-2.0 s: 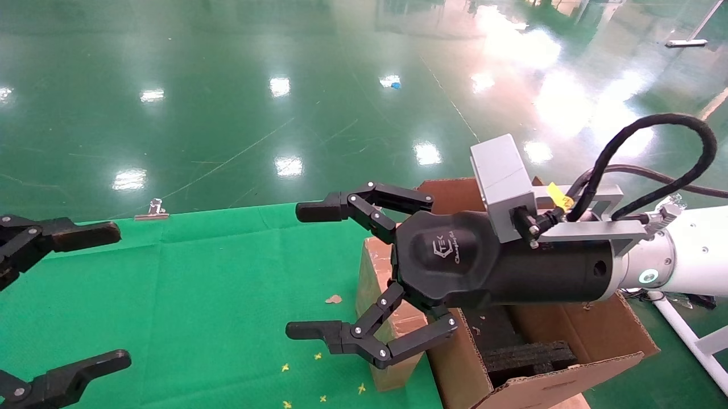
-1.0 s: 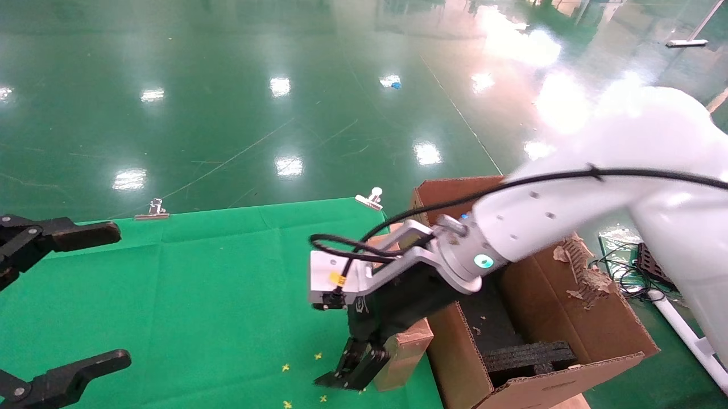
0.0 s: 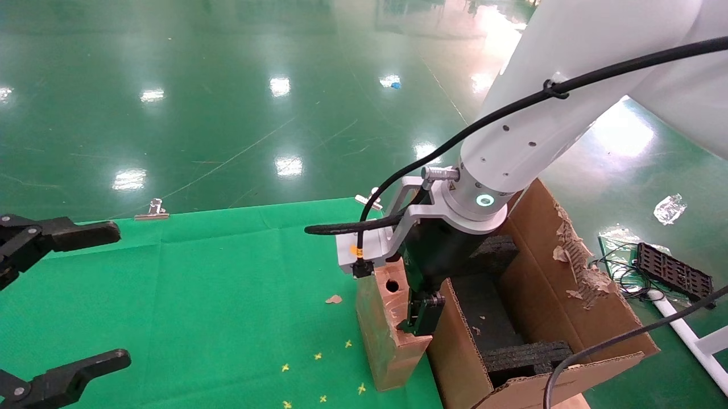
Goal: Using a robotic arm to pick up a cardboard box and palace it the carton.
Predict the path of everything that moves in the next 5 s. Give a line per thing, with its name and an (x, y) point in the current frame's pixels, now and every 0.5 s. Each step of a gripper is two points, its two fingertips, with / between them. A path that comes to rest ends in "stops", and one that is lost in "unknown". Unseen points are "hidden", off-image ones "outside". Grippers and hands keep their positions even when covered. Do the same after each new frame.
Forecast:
small brown cardboard box: (392, 314) (392, 314) (392, 314) (392, 316) (392, 317) (437, 282) (510, 221) (557, 210) (564, 254) (558, 276) (554, 283)
robot's left gripper: outside/(26, 287) outside/(26, 287) outside/(26, 287) outside/(29, 289) (47, 392)/(43, 298) (61, 358)/(59, 319) (64, 342)/(63, 332) (64, 340)/(63, 334) (63, 349)/(61, 326) (55, 378)/(50, 306) (38, 406)/(34, 292)
robot's right gripper: (396, 324)/(390, 271) (382, 317)/(408, 281) (375, 320)/(410, 294) (377, 322)/(409, 298) (386, 323)/(407, 307) (389, 239)/(398, 234) (498, 145)/(507, 142) (555, 218)/(564, 216) (568, 255)/(577, 253) (561, 281)/(569, 279) (556, 300)/(564, 298)

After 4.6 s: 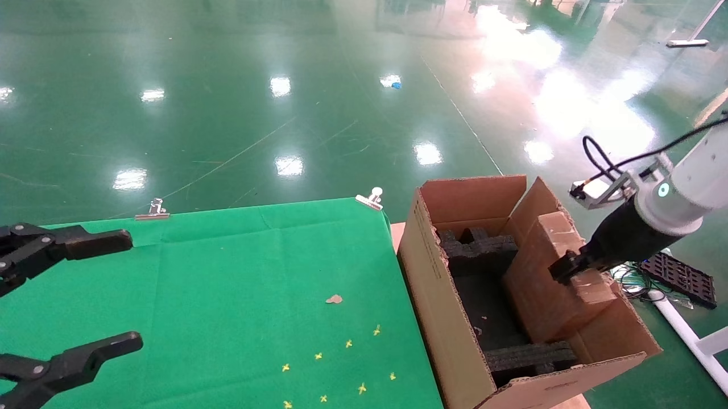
small brown cardboard box: (556, 279) (553, 284) (550, 288) (542, 294) (519, 311) stops
robot's left gripper: (52, 384)/(47, 302) outside/(31, 290) outside/(26, 287) stops
robot's right gripper: (559, 285)/(568, 284) (555, 302)/(562, 300) (552, 302)/(560, 300) (551, 285)/(568, 281) (539, 204)/(570, 194) (522, 141)/(559, 130) (430, 177)/(457, 159) (359, 218)/(379, 188) (315, 263)/(328, 211) (303, 328)/(307, 238) (304, 339)/(307, 243)

